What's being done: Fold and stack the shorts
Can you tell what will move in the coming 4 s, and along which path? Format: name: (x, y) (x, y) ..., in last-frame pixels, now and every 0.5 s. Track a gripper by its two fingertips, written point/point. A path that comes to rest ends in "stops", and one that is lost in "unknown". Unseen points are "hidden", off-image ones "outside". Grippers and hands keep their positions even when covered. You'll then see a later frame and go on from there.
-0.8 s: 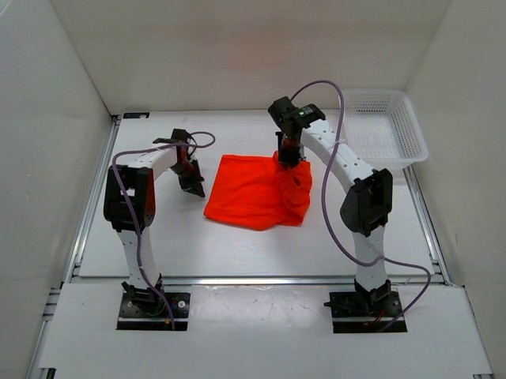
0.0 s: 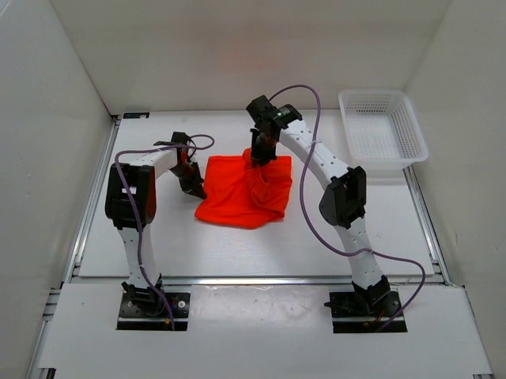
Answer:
orange shorts: (245, 190) (234, 188) (233, 187) (234, 185) (225, 187) stops
robot's left gripper: (205, 197)/(205, 197) (204, 198)/(204, 198) (192, 202)/(192, 202) (188, 199)/(188, 199) (189, 199)/(189, 199) (163, 177)/(175, 169) (195, 176)/(195, 176) (186, 175)/(192, 173) (160, 159)/(177, 153)
robot's right gripper: (254, 168)/(254, 168) (238, 165)/(238, 165) (252, 162)/(252, 162) (274, 155)/(274, 155) (209, 152)/(223, 155) (255, 152)/(274, 157) (269, 184)/(288, 190) (279, 178)/(303, 183) (343, 178)/(373, 188)

